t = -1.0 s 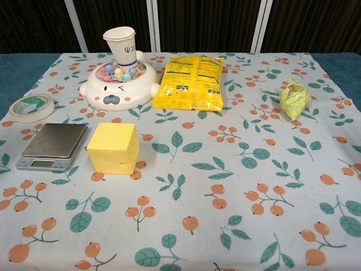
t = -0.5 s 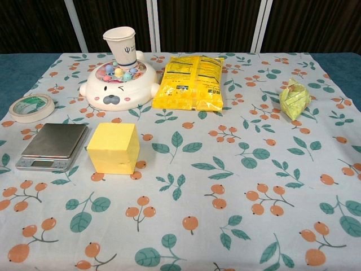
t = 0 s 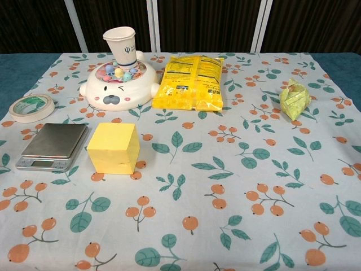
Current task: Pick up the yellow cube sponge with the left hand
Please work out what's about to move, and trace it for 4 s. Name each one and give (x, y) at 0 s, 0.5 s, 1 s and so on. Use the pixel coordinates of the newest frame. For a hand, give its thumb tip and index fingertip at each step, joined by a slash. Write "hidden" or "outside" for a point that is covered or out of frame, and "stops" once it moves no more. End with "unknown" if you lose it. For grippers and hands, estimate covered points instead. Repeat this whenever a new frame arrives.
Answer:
yellow cube sponge: (114, 148) (114, 148) (114, 148) (114, 148) (112, 136) (96, 111) (29, 102) (28, 119) (34, 121)
left robot hand: outside outside (39, 138)/(86, 75) (87, 159)/(127, 103) (108, 148)/(141, 102) (91, 120)/(119, 80) (20, 110)/(51, 70) (21, 128)/(54, 89) (29, 132)/(61, 91)

